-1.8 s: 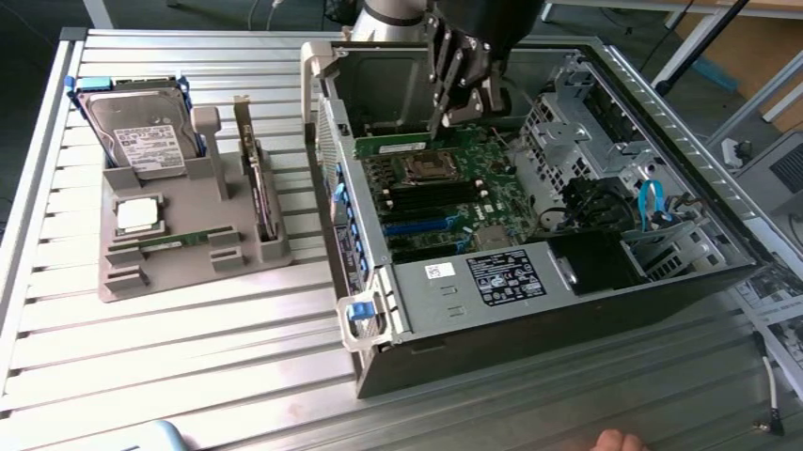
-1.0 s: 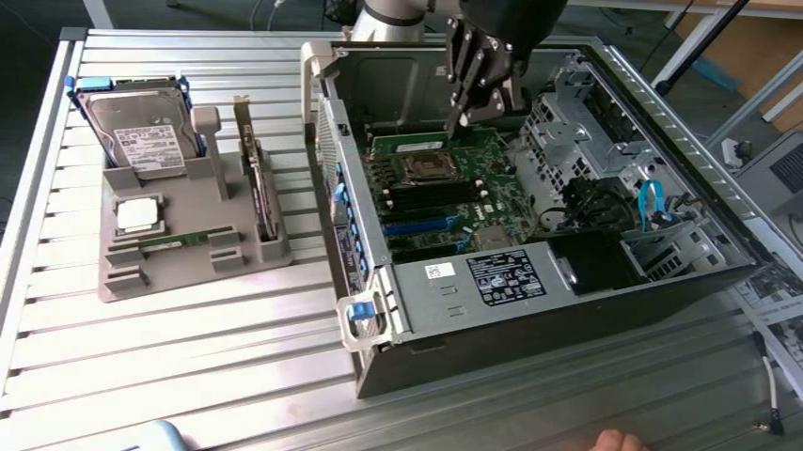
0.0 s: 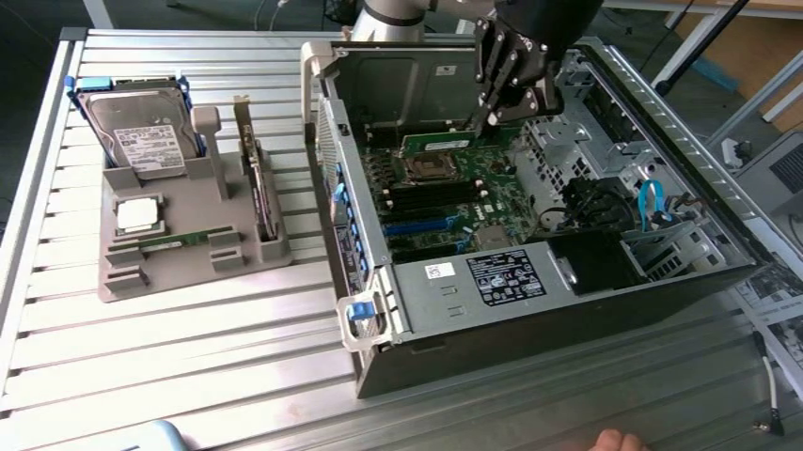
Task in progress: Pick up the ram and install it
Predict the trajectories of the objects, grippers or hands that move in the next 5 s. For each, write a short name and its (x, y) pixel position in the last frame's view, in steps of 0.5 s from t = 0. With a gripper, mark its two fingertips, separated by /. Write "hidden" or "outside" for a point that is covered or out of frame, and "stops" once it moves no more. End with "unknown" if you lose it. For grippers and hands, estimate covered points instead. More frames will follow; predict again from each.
green RAM stick: (464, 139) (475, 138) (481, 138) (482, 136) (481, 134) (480, 131) (477, 126) (474, 121) (472, 116) (469, 111) (467, 110)
gripper: (485, 130)/(486, 131) (497, 130)/(498, 131) (502, 129)/(503, 130) (502, 129)/(503, 130) (501, 126)/(501, 127) (497, 120)/(498, 122) (494, 114)/(495, 116) (491, 109)/(492, 110) (488, 104)/(489, 105) stops

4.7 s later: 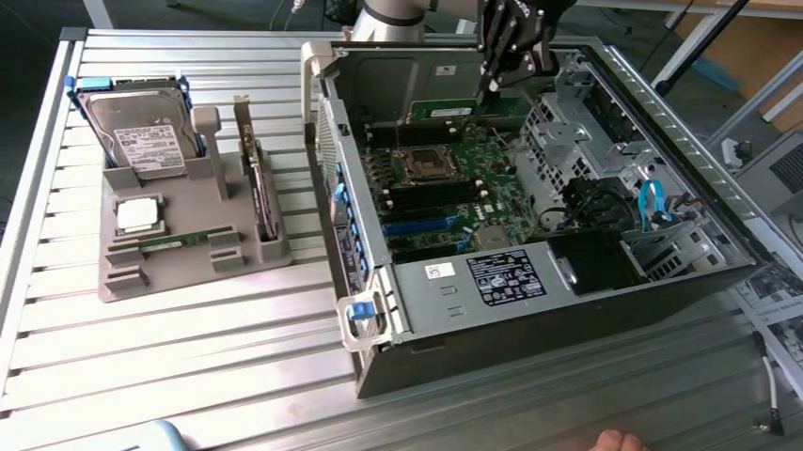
green RAM stick: (468, 109) (467, 111) (466, 112) (464, 114) (463, 116) (463, 116) (463, 116) (462, 119) (461, 122) (460, 124) (459, 129)
gripper: (485, 99)/(486, 100) (485, 99)/(486, 100) (484, 102)/(484, 103) (482, 106)/(483, 107) (482, 107)/(482, 108) (482, 107)/(482, 108) (482, 107)/(482, 108) (482, 107)/(482, 108) (480, 110)/(481, 111) (478, 116)/(479, 117) (476, 121)/(477, 122)

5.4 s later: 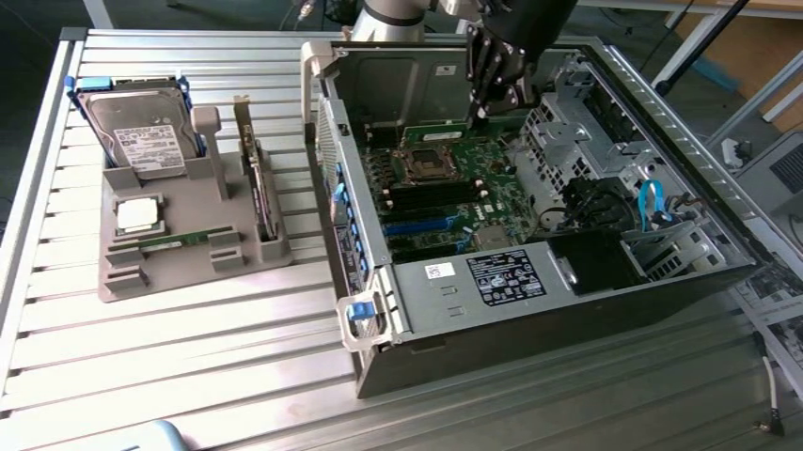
green RAM stick: (458, 133) (456, 137) (454, 142) (452, 148) (450, 152) (449, 156) (447, 161) (446, 164) (445, 168) stops
gripper: (474, 125)/(475, 126) (472, 130)/(473, 131) (470, 135)/(471, 136) (468, 140)/(469, 141) (466, 145)/(467, 146) (465, 150)/(465, 151) (463, 155)/(463, 156) (461, 158)/(462, 159) (460, 162)/(460, 163) stops

